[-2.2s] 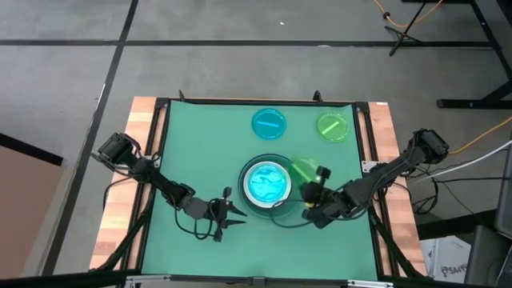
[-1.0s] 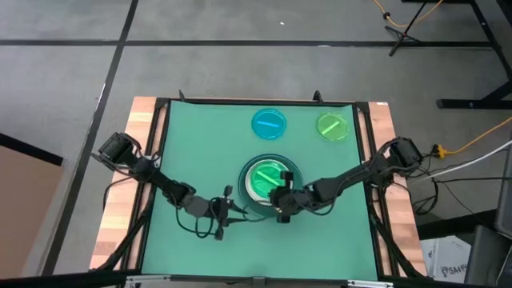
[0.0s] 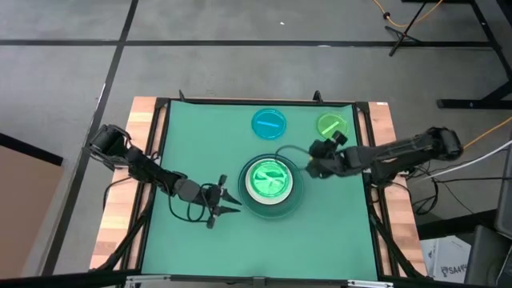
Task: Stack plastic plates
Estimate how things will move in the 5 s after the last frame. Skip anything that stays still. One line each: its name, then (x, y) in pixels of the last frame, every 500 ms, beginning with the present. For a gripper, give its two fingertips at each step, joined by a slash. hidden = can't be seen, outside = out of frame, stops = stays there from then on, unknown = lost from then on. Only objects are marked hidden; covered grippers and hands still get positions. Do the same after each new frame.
translucent green plate: (333, 126) (333, 126) (333, 126) (329, 127) (321, 130) (303, 143) (277, 169) (270, 176) stops
robot's left gripper: (242, 205)/(241, 210) (242, 205)/(241, 210) (242, 204)/(241, 209) (243, 200)/(242, 206) (243, 199)/(242, 205) (243, 200)/(242, 205) (243, 200)/(242, 205) (243, 200)/(242, 205) (243, 200)/(242, 206) (243, 201)/(242, 206) (245, 194)/(244, 200)
robot's right gripper: (312, 149)/(317, 143) (316, 137)/(322, 133) (316, 135)/(322, 132) (319, 134)/(322, 132) (312, 134)/(312, 134) (298, 150)/(298, 150) (280, 177)/(280, 177) (276, 192)/(276, 192) (273, 191)/(273, 191) (273, 197)/(273, 189) (276, 177)/(278, 168)

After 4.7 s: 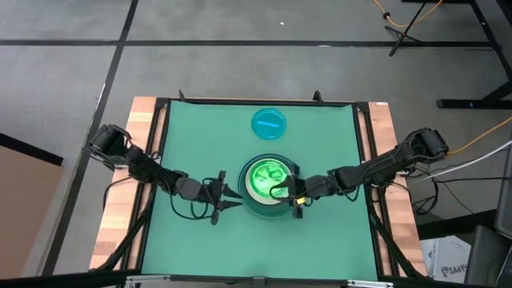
translucent blue plate: (269, 124) (269, 124) (269, 124) (269, 124) (269, 124) (269, 125) (272, 131) (271, 137) (271, 151) (270, 162) (269, 172)
robot's right gripper: (273, 198)/(272, 189) (278, 160)/(283, 152) (286, 130)/(293, 127) (283, 121)/(289, 120) (280, 122)/(284, 121) (282, 121)/(283, 121) (283, 120)/(283, 120) (286, 127)/(286, 127) (284, 137)/(284, 137) (280, 153)/(280, 153) (278, 159)/(278, 159)

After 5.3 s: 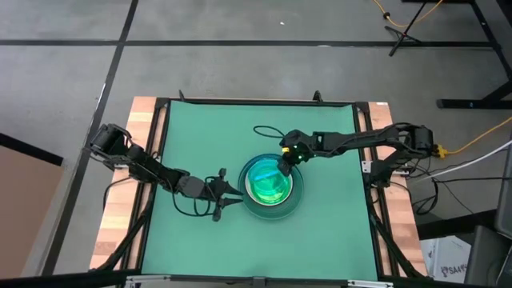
robot's left gripper: (244, 195)/(244, 200) (244, 195)/(244, 200) (244, 194)/(244, 200) (233, 180)/(232, 183) (218, 170)/(218, 172) (213, 169)/(213, 171) (207, 165)/(207, 167) (201, 166)/(201, 168) stops
robot's right gripper: (278, 161)/(278, 161) (282, 175)/(284, 171) (289, 174)/(291, 168) (294, 177)/(295, 170) (299, 171)/(300, 163) (311, 168)/(311, 167) (322, 163)/(322, 163) (322, 166)/(322, 165) (322, 165)/(322, 164) (321, 171)/(321, 171) (321, 171)/(321, 171)

